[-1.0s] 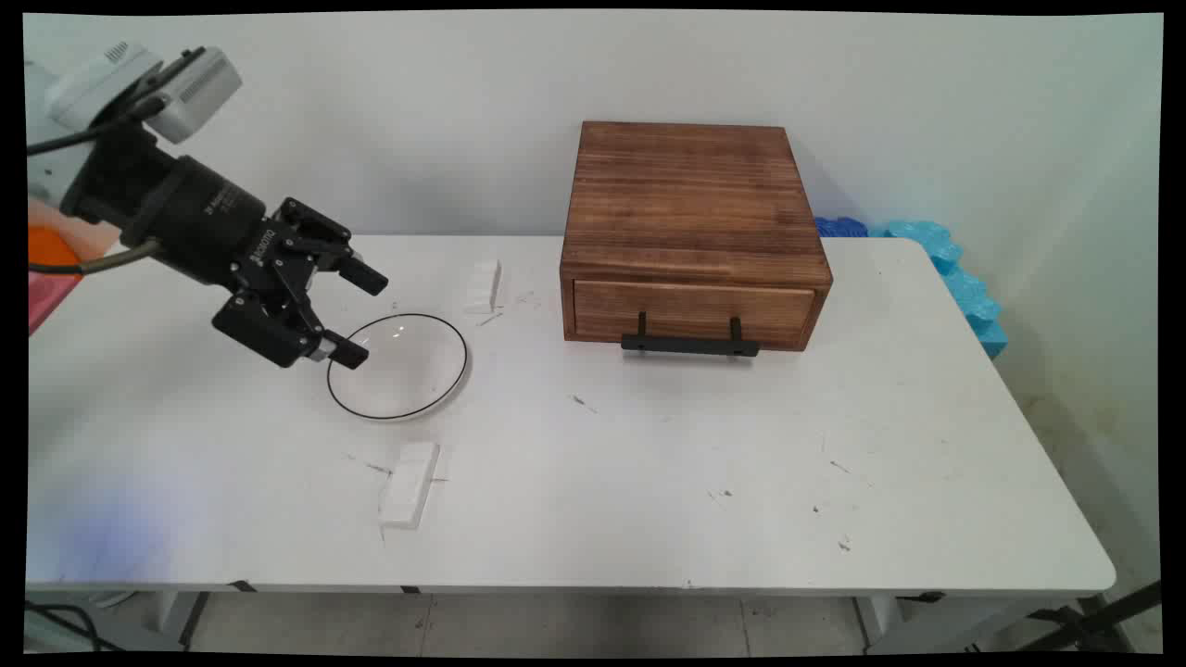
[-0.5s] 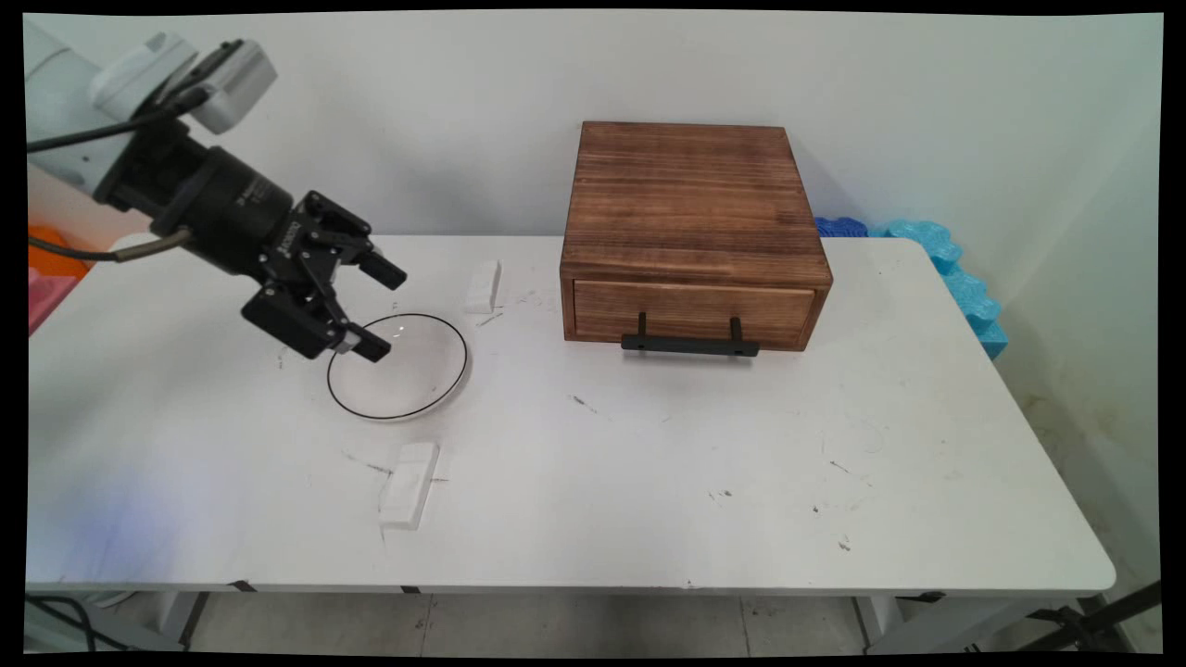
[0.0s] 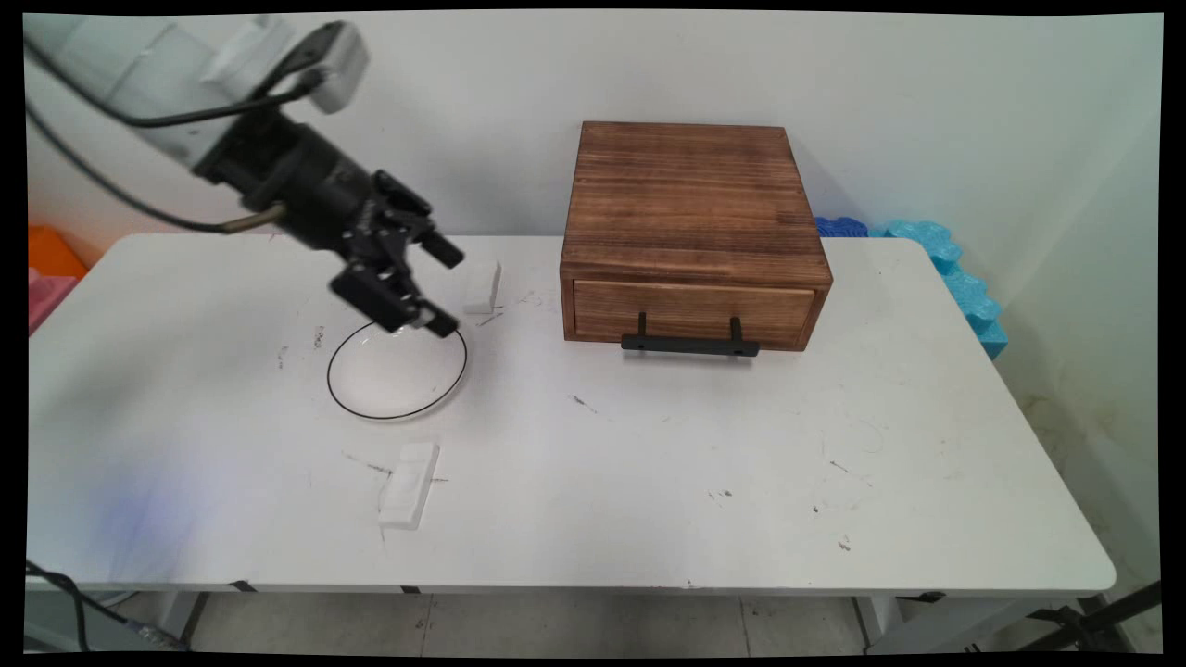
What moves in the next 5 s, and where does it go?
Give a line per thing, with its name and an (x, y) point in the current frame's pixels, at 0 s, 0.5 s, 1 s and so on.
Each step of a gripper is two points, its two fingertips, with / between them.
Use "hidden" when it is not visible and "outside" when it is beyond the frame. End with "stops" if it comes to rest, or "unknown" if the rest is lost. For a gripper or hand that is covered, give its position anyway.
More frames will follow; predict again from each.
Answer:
wooden drawer with black handle: (688, 258) (688, 258) (688, 258) (688, 258) (688, 258) (688, 258) (688, 258) (688, 258) (688, 263) (689, 271) (690, 285)
robot gripper: (454, 330)/(461, 261) (532, 319)/(530, 253) (619, 328)/(610, 265) (654, 350)/(652, 289) (679, 370)/(674, 308) (688, 390)/(684, 327) (692, 401)/(687, 338) (697, 408)/(691, 343) (703, 419)/(697, 352) (710, 433)/(703, 363) (713, 455)/(706, 382)

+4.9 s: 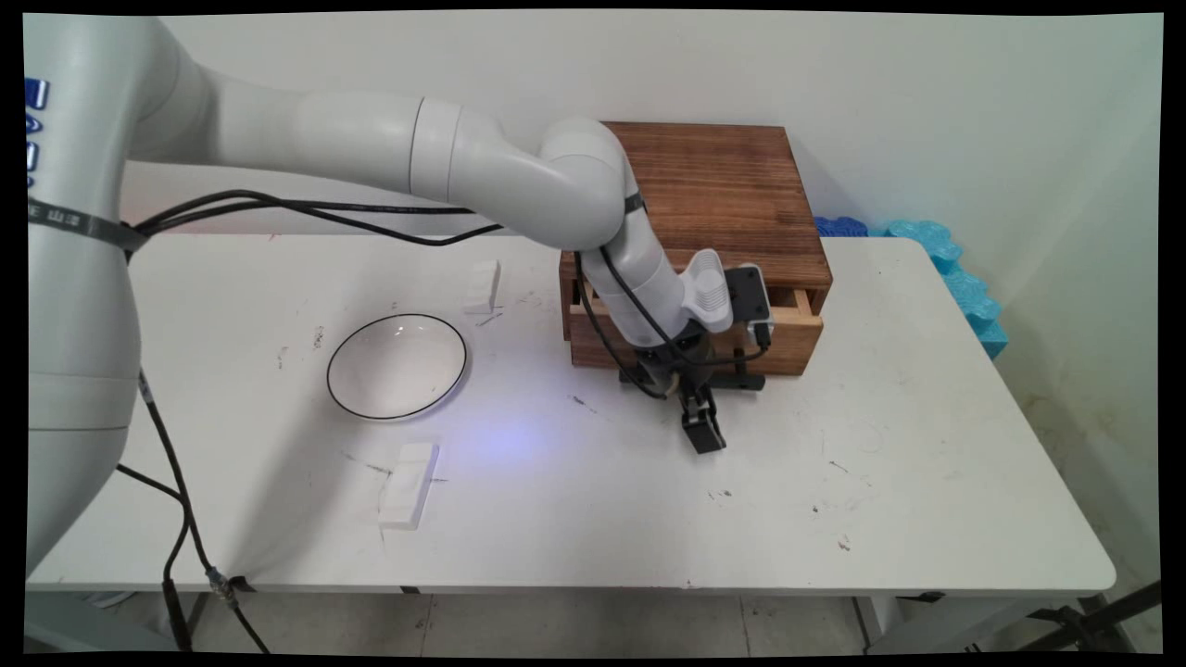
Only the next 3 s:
wooden drawer with black handle: (689, 282) (691, 296) (692, 314) (693, 334) (695, 357) (697, 376) (699, 393)
robot gripper: (713, 448)/(706, 376) (711, 472)/(705, 397) (710, 502)/(704, 422) (708, 533)/(703, 449) (699, 569)/(696, 478) (693, 602)/(691, 506) (691, 632)/(689, 530)

